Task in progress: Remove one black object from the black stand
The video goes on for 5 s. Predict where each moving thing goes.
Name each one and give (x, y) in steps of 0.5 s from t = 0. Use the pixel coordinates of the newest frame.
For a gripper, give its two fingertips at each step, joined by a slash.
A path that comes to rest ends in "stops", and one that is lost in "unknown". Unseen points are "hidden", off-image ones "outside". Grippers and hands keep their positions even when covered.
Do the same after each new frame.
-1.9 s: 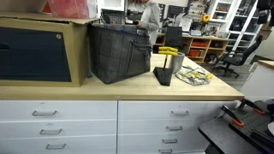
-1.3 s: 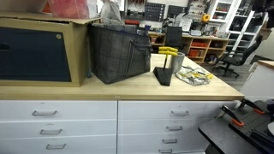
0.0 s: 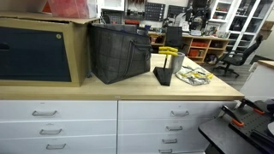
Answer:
black T-handle hex key with yellow grip: (167, 55) (167, 55) (167, 55) (167, 55) (167, 55) (167, 55) (167, 55) (167, 55) (167, 55) (167, 54) (167, 48)
gripper: (203, 28)/(191, 29) (197, 29)/(187, 30) (193, 36)/(185, 37) (186, 39)/(181, 42) (181, 40)/(176, 42) (168, 46)/(167, 48) (168, 47)/(168, 48) (170, 48)/(171, 49) (170, 50)/(171, 50) (170, 49)/(170, 49) (171, 44)/(171, 44)

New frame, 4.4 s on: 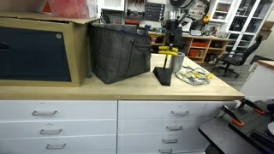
black T-handle hex key with yellow grip: (167, 55) (167, 50) (168, 42) (175, 35) (182, 35) (185, 35) (189, 41) (192, 47) (196, 58) (194, 61) (192, 66)
gripper: (170, 49)/(171, 50) (171, 45)/(171, 45) (172, 37)/(172, 38) (179, 31)/(179, 31) (185, 32)/(184, 32) (189, 28)/(188, 28) (192, 31)/(190, 32) (195, 44)/(194, 46) (199, 55)/(199, 57) (198, 56)/(198, 58) (193, 51)/(196, 58)

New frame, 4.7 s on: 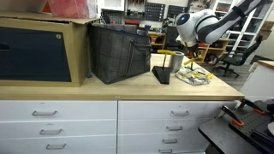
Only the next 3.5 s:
black T-handle hex key with yellow grip: (192, 62) (191, 68) (190, 74) (190, 76) stops
gripper: (196, 55)/(197, 59) (193, 49)/(196, 58) (191, 44)/(192, 50) (185, 39)/(184, 43) (180, 38)/(177, 41) (180, 37)/(173, 38) (191, 35)/(180, 36) (205, 32)/(192, 32)

